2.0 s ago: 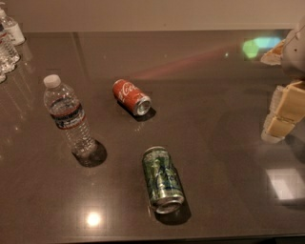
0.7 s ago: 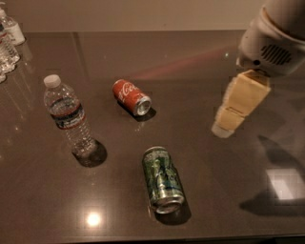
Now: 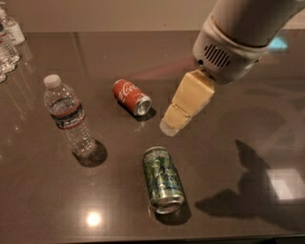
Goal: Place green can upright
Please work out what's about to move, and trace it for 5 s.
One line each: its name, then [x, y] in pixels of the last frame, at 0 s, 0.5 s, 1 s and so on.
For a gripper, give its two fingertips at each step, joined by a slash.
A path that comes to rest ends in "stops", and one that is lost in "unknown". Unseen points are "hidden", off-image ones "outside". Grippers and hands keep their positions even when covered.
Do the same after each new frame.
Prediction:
robot gripper: [166, 132]/[210, 62] [142, 134]/[210, 68] [130, 130]/[211, 73] [122, 131]/[211, 81] [117, 143]/[209, 94] [116, 154]/[207, 108] [122, 165]/[205, 126] [126, 168]/[207, 134] [128, 170]/[209, 141] [126, 173]/[208, 147] [121, 180]/[204, 153]

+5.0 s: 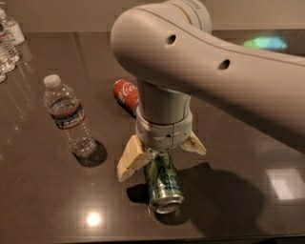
green soda can: [163, 180] [164, 180] [169, 180] [182, 162] [194, 137] [201, 118] [203, 110] [203, 111] [202, 112] [201, 115] [197, 122]
robot gripper: [121, 180]/[204, 153] [133, 184]/[194, 163] [149, 184]/[184, 171] [161, 165]/[194, 152] [172, 139]/[200, 127] [179, 119]/[202, 108] [185, 110]/[201, 99] [186, 111]/[201, 97] [187, 113]/[202, 97] [185, 119]/[202, 99] [182, 130]/[201, 107]

